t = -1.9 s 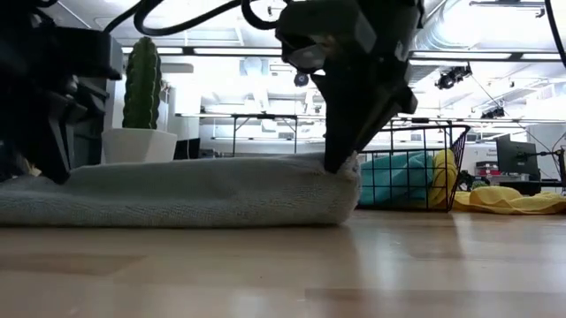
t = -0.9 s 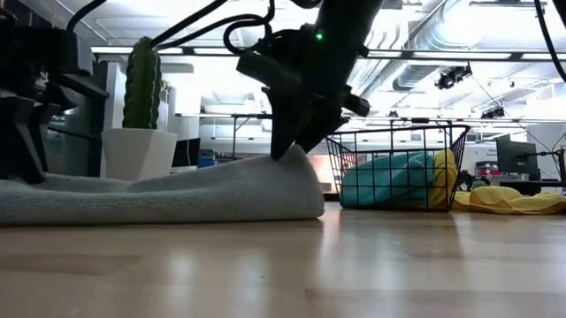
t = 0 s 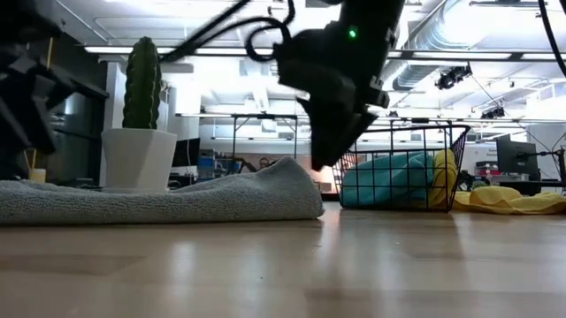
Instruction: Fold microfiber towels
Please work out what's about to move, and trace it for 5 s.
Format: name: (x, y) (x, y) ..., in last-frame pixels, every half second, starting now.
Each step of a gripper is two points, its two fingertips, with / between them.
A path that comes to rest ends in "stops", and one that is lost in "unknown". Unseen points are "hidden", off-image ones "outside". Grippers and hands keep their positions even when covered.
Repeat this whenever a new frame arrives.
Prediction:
gray microfiber towel: (164, 196) (152, 205) (151, 208) (186, 208) (242, 207) (262, 205) (237, 192) (201, 176) (173, 182) (165, 187) (154, 188)
robot's left gripper: (57, 137)/(32, 135) (56, 173)/(34, 174) (38, 181)/(12, 181) outside (17, 173)/outside (102, 163)/(97, 163) (113, 214)/(112, 214) (110, 216)/(110, 216) (112, 216)/(112, 216) (113, 214)/(113, 214) (109, 202)/(109, 202)
robot's right gripper: (319, 171)/(331, 166) (293, 192)/(310, 189) (296, 214)/(316, 212) (299, 237)/(306, 235) (381, 222)/(382, 222) (381, 191)/(381, 191) (333, 156)/(333, 156) (218, 90)/(218, 90) (161, 133)/(161, 133) (150, 149)/(150, 149) (133, 127)/(162, 148)

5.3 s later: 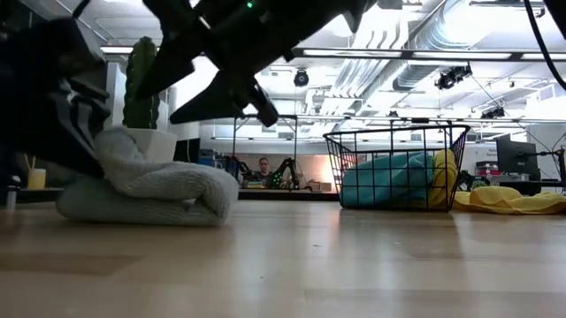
robot's left gripper: (103, 169)/(103, 169) (111, 111)/(111, 111) (77, 79)/(64, 74) (126, 122)/(74, 144) (143, 143)/(103, 175) (139, 136)/(137, 138) (148, 108)/(147, 110) (113, 157)/(110, 161) (112, 161)/(98, 172) (94, 159)/(38, 185) (139, 102)/(121, 125)
robot's right gripper: (138, 99)/(169, 121) (157, 113)/(188, 128) (192, 78)/(221, 91) (200, 67)/(228, 80) (201, 69)/(229, 81) (201, 69)/(229, 81) (201, 69)/(229, 82) (201, 69)/(229, 82) (201, 69)/(229, 82) (202, 71)/(230, 83) (203, 80)/(231, 91)

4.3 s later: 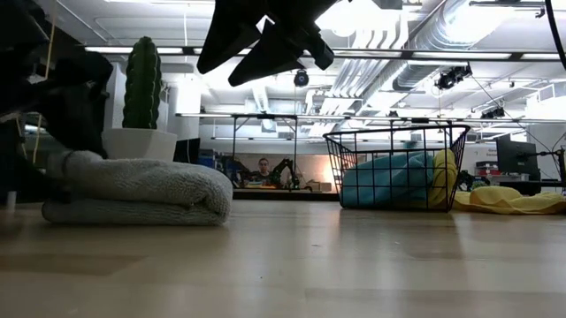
robot's left gripper: (114, 158)/(79, 183) (132, 116)/(103, 141) (125, 107)/(99, 131) (121, 45)/(98, 59) (143, 132)/(121, 139) (134, 179)/(115, 186) (129, 189)/(113, 198) stops
robot's right gripper: (201, 70)/(230, 82) (202, 71)/(230, 83) (206, 83)/(234, 93) (206, 83)/(234, 93) (206, 83)/(235, 94) (207, 84)/(235, 94) (221, 123)/(249, 130) (259, 167)/(285, 171) (267, 193)/(296, 210) (219, 174)/(243, 205) (216, 182)/(241, 210)

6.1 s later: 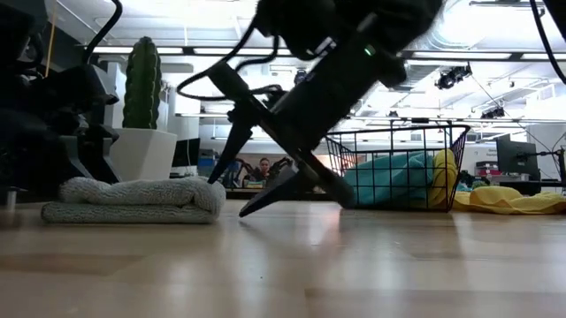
gray microfiber towel: (134, 201) (134, 201) (134, 201) (145, 198) (199, 181) (278, 146) (326, 149) (366, 132) (381, 148) (390, 157) (390, 156)
robot's left gripper: (127, 192)/(111, 199) (127, 192)/(111, 199) (126, 192)/(109, 200) (130, 184)/(109, 192) (122, 58)/(95, 47) outside outside stops
robot's right gripper: (210, 188)/(238, 215) (212, 185)/(243, 207) (189, 196)/(220, 222) (215, 218)/(217, 219) (259, 186)/(259, 186) (283, 105)/(283, 105) (330, 123)/(330, 123) (399, 114)/(399, 114) (420, 149)/(420, 149) (415, 138)/(430, 135) (424, 79)/(440, 82)

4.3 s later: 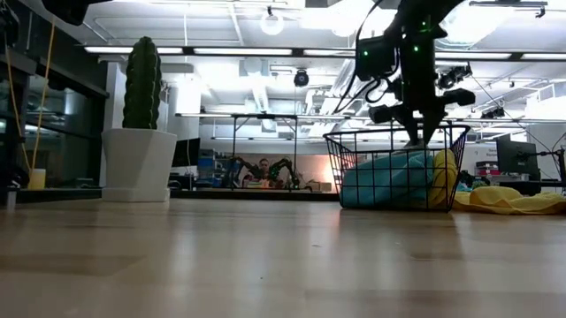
yellow microfiber towel: (510, 201) (510, 201) (510, 201) (510, 201) (510, 201) (511, 202) (511, 208) (463, 216) (326, 210) (243, 206) (243, 206)
robot's left gripper: outside outside outside outside outside outside outside outside outside outside (97, 83)/(57, 70)
robot's right gripper: (416, 147)/(422, 146) (410, 102)/(427, 98) (538, 118)/(546, 118) (546, 184)/(548, 183) (524, 199)/(524, 199) (500, 215)/(500, 215) outside (385, 261)/(385, 261) (130, 196)/(130, 196) (162, 115)/(162, 115) (306, 124)/(306, 124)

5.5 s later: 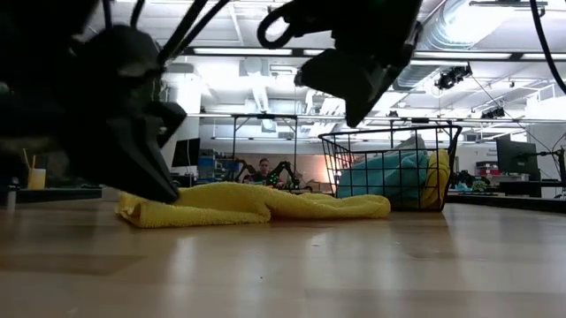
yellow microfiber towel: (243, 206) (205, 210) (167, 213) (139, 217) (147, 218) (149, 220) stops
robot's left gripper: (174, 184)/(172, 185) (80, 245)/(79, 245) outside outside outside outside outside outside outside outside (4, 78)/(4, 78)
robot's right gripper: (351, 125)/(351, 125) (360, 159)/(360, 159) (263, 180)/(263, 180) (252, 229)/(252, 229) (301, 227)/(301, 227) (302, 171)/(302, 171) (255, 188)/(255, 188) (289, 215)/(289, 215) (295, 201)/(295, 201) (322, 182)/(322, 182) (298, 223)/(298, 223)

